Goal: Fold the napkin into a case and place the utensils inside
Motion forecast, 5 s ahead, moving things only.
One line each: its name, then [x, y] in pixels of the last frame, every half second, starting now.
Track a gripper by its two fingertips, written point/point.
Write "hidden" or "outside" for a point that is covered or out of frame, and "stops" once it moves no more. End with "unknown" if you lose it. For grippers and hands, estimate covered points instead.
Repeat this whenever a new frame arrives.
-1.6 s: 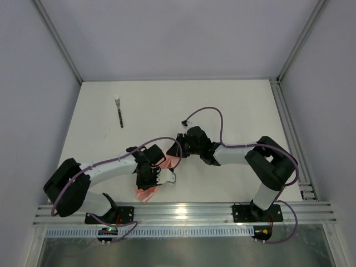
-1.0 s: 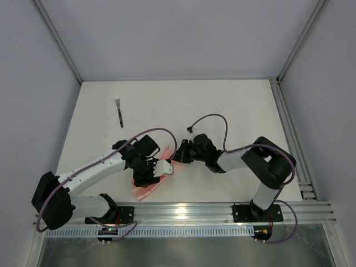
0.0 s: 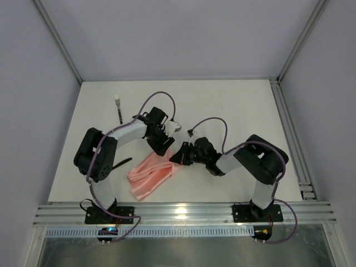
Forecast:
pink napkin: [154, 173] [154, 173] [154, 172] [155, 176] [158, 183] [160, 187] stops
robot's left gripper: [158, 148]/[163, 155] [150, 152]/[157, 158] [153, 163]/[153, 163] [157, 161]/[157, 161] [158, 174]/[158, 174] [159, 176]/[159, 176] [159, 176]/[159, 176] [160, 175]/[160, 175] [164, 173]/[164, 179] [152, 156]/[153, 159] [154, 180]/[154, 181]

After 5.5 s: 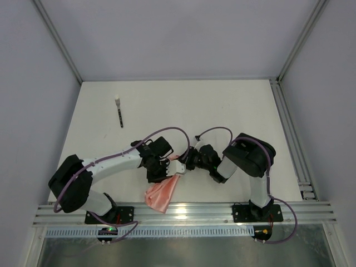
pink napkin: [165, 185] [168, 187] [170, 188] [170, 188] [171, 184] [170, 179] [169, 173] [168, 168] [168, 167] [168, 167] [171, 169]
robot's left gripper: [159, 183]/[159, 183] [165, 193]/[165, 194] [167, 198]/[167, 199] [168, 199]/[168, 200] [168, 197]/[167, 201] [172, 174]/[171, 182] [158, 168]/[159, 173] [161, 178]/[161, 182] [161, 175]/[161, 184] [158, 164]/[159, 177] [159, 175]/[160, 182]
robot's right gripper: [172, 162]/[172, 162] [172, 161]/[172, 161] [172, 160]/[173, 160] [169, 160]/[173, 161] [171, 163]/[171, 163] [172, 154]/[172, 154] [173, 150]/[173, 150] [172, 148]/[172, 148] [174, 147]/[174, 147] [180, 148]/[180, 148] [182, 153]/[182, 153]

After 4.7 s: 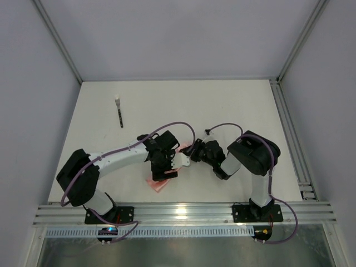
pink napkin: [169, 167] [172, 170] [175, 172] [178, 175] [178, 172] [172, 173] [170, 174] [176, 168] [183, 154] [185, 151] [184, 151]
robot's left gripper: [161, 167]/[162, 180] [160, 181]/[160, 183] [161, 184]/[161, 184] [160, 183]/[160, 183] [157, 180]/[157, 180] [154, 177]/[154, 177] [154, 170]/[151, 177] [152, 153]/[155, 169] [154, 133]/[162, 143] [170, 132]/[176, 135] [174, 132]/[174, 132]
robot's right gripper: [180, 150]/[180, 150] [182, 153]/[182, 153] [191, 152]/[197, 153] [187, 136]/[193, 130] [175, 167]/[176, 160] [171, 170]/[171, 167] [170, 170]/[170, 170] [180, 158]/[180, 158] [190, 148]/[190, 148] stops

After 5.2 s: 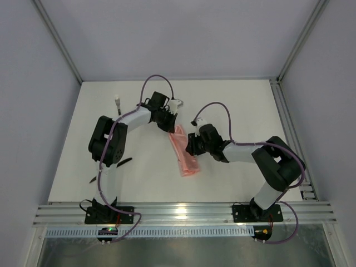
pink napkin: [184, 151] [184, 152] [184, 152] [183, 152] [183, 152] [181, 152] [178, 151] [177, 149] stops
robot's left gripper: [174, 132]/[174, 132] [173, 133]/[173, 133] [173, 134]/[173, 134] [173, 134]/[173, 134] [171, 134]/[171, 134] [169, 134]/[169, 134] [166, 134]/[166, 134] [161, 122]/[165, 124] [164, 129]/[166, 130] stops
robot's right gripper: [186, 149]/[192, 148] [185, 146]/[192, 141] [181, 163]/[189, 158] [183, 165]/[186, 164] [182, 165]/[185, 163] [178, 141]/[179, 141] [171, 135]/[171, 135] [171, 134]/[171, 134] [171, 134]/[171, 134] [172, 140]/[172, 140] [173, 158]/[173, 158]

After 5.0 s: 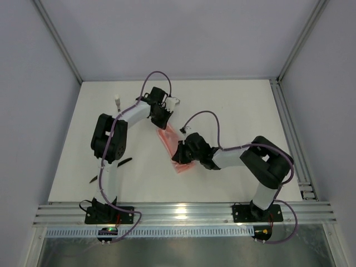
pink napkin: [175, 149] [175, 149] [174, 149] [174, 149] [174, 149] [174, 149] [173, 148] [172, 147] [171, 146] [169, 145] [168, 144]
robot's left gripper: [165, 129]/[165, 129] [164, 129]/[164, 129] [164, 129]/[164, 129] [164, 129]/[164, 129] [164, 129]/[164, 129] [164, 129]/[164, 129] [160, 127]/[166, 132] [162, 134]/[165, 137] [167, 154]/[170, 160] [166, 150]/[170, 157] [165, 149]/[168, 154]
robot's right gripper: [173, 158]/[173, 158] [178, 146]/[178, 146] [181, 163]/[181, 163] [178, 152]/[186, 147] [174, 162]/[183, 156] [179, 160]/[180, 160] [179, 159]/[179, 159] [177, 157]/[177, 157] [175, 157]/[175, 157] [173, 157]/[173, 157] [171, 157]/[171, 157]

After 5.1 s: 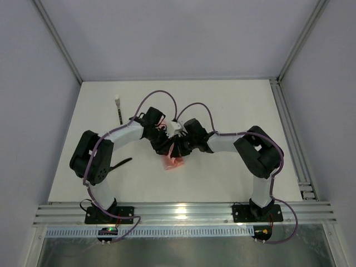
pink napkin: [168, 144] [167, 144] [167, 144] [167, 143] [166, 143] [159, 146] [150, 149] [146, 151] [147, 155] [146, 160] [145, 162]
black knife: [111, 170] [111, 170] [111, 170] [111, 170] [111, 170] [111, 170] [111, 170] [111, 170] [109, 167] [110, 162] [111, 158]
robot's left gripper: [165, 149]/[168, 155] [162, 150]/[164, 157] [162, 146]/[162, 155] [163, 155]/[161, 162] [163, 157]/[163, 158] [162, 160]/[162, 160] [162, 159]/[162, 159] [160, 154]/[159, 159] [131, 124]/[136, 128] [145, 132]/[149, 138] [143, 151]/[144, 158]
robot's right gripper: [171, 157]/[171, 157] [171, 156]/[171, 156] [170, 155]/[170, 155] [170, 155]/[170, 155] [169, 154]/[169, 154] [164, 152]/[164, 152] [156, 151]/[156, 151] [157, 152]/[157, 152] [158, 160]/[158, 160] [159, 165]/[159, 165] [160, 168]/[160, 168]

